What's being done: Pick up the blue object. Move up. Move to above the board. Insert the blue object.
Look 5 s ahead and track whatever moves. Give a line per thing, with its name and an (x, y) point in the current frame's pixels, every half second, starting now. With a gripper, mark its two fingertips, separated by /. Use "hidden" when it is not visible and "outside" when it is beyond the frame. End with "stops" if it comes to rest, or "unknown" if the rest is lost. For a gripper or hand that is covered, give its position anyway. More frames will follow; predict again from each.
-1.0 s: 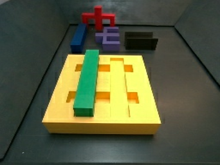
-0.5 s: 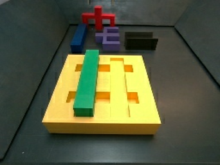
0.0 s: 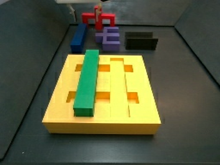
blue rectangular bar: (79, 38) (79, 38) (79, 38) (79, 38) (79, 38) (76, 38) (75, 38) (75, 38) (75, 33) (73, 26) hidden
robot gripper: (75, 22)/(97, 21) (73, 28)/(95, 28) (71, 32)/(93, 32) (66, 32)/(88, 32) (67, 36)/(87, 36) (71, 38)/(82, 38) (70, 38)/(81, 39) (71, 38)/(82, 39) (70, 34)/(82, 34) (69, 26)/(81, 26) outside

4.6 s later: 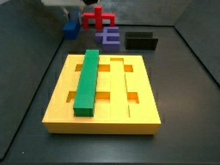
blue rectangular bar: (73, 24) hidden hidden hidden hidden hidden (129, 38) (127, 47) (124, 59) (121, 76) (120, 79)
robot gripper: (69, 24)/(81, 25) outside outside outside outside outside (114, 35)/(138, 35) (113, 44)/(136, 45) (112, 57)/(134, 57) (110, 72)/(130, 73) (110, 76)/(130, 76)

